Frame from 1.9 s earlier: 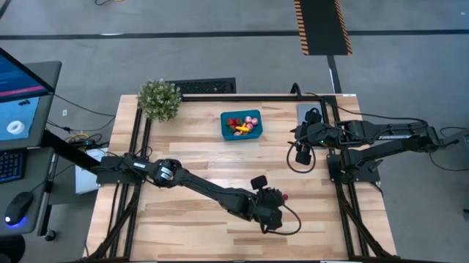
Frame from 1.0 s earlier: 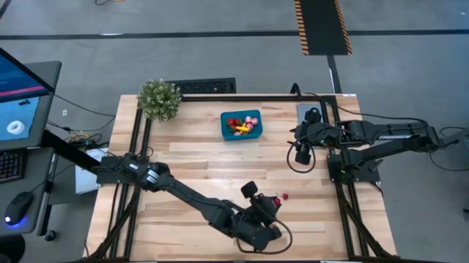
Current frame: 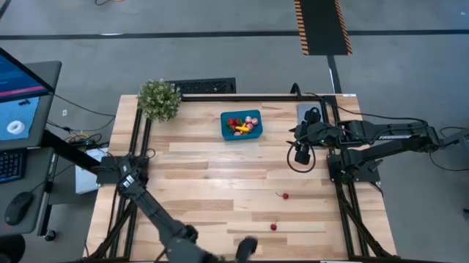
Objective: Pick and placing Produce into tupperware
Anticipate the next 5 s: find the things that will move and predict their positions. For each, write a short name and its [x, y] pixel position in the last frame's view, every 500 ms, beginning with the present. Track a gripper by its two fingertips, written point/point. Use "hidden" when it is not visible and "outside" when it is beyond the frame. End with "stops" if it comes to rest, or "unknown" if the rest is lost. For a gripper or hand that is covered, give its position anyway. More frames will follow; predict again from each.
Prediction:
red cherry: hidden hidden hidden [273, 194] hidden hidden hidden hidden hidden hidden [237, 126]
robot's left gripper: outside outside outside [273, 189]/[278, 195] [255, 151]/[260, 155] [244, 131]/[248, 135] [241, 125]/[244, 128] [243, 123]/[246, 127] [246, 120]/[249, 123] [244, 122]/[250, 129] [253, 131]/[258, 140]

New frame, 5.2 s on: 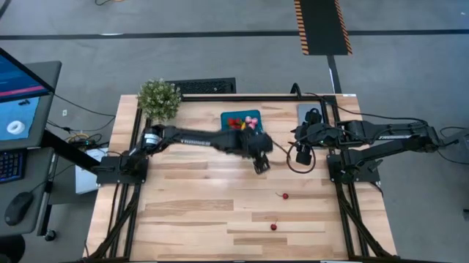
robot's left gripper: [260, 147]/[264, 157] [281, 169]/[285, 181] [290, 181]/[292, 193] [291, 188]/[293, 200] [290, 187]/[291, 199] [286, 188]/[288, 199] [287, 190]/[289, 201] [286, 191]/[288, 197] [286, 192]/[287, 196] [291, 190]/[293, 194] [285, 197]/[287, 204]

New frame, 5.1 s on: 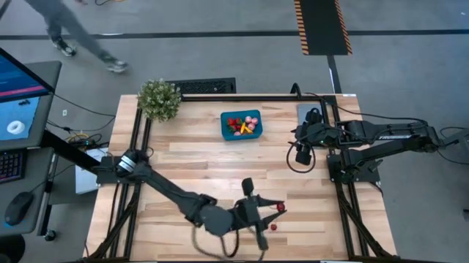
red cherry: [281, 207] hidden hidden [254, 211] [253, 187] hidden hidden hidden hidden hidden hidden
robot's left gripper: [285, 203]/[287, 209] [265, 258]/outside outside [261, 250]/[263, 259] [249, 173]/[254, 177] [265, 157]/[269, 161] [255, 134]/[258, 137] [250, 115]/[254, 118] [249, 116]/[252, 118] [243, 120]/[247, 123] [246, 119]/[254, 125]

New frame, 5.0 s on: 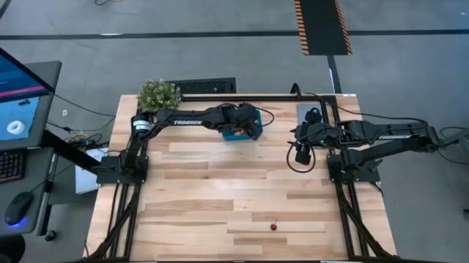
red cherry: [273, 227] [273, 227] [273, 227] [273, 227] [273, 227] [273, 227] hidden hidden hidden [306, 225] hidden
robot's left gripper: [246, 119]/[254, 125] [262, 145]/[267, 153] [280, 184]/[283, 195] [282, 211]/[281, 226] [279, 218]/[279, 233] [277, 217]/[278, 231] [277, 219]/[278, 226] [281, 222]/[282, 227] [290, 215]/[291, 220] [303, 211]/[304, 218] [304, 240]/[302, 249]

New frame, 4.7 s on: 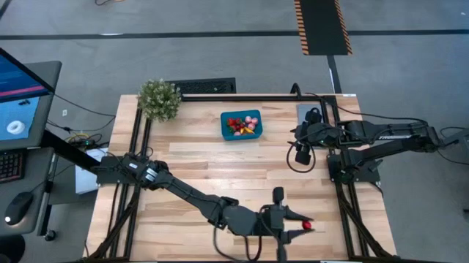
red cherry: [306, 225] hidden hidden [292, 214] [273, 172] hidden hidden hidden hidden hidden hidden
robot's left gripper: [313, 221]/[314, 229] [280, 256]/outside outside [293, 199]/[295, 205] [277, 163]/[280, 167] [274, 149]/[279, 153] [242, 131]/[246, 134] [244, 111]/[247, 114] [253, 116]/[257, 118] [251, 127]/[255, 129] [250, 125]/[257, 130]

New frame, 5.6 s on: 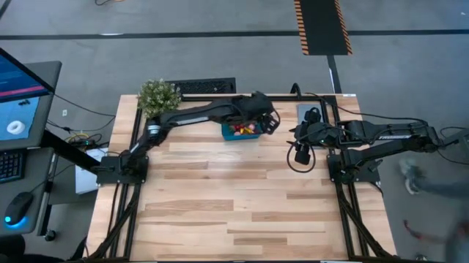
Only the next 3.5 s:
robot's left gripper: [260, 110]/[269, 116] [210, 98]/[220, 105] [190, 129]/[199, 133] [204, 151]/[207, 156] [183, 136]/[183, 141] [181, 143]/[181, 148] [184, 149]/[183, 155] [184, 149]/[183, 156]
robot's right gripper: [287, 142]/[290, 130] [284, 136]/[287, 125] [296, 128]/[299, 117] [295, 127]/[298, 116] [296, 107]/[301, 98] [288, 115]/[293, 106] [285, 122]/[289, 114] [286, 126]/[289, 118]

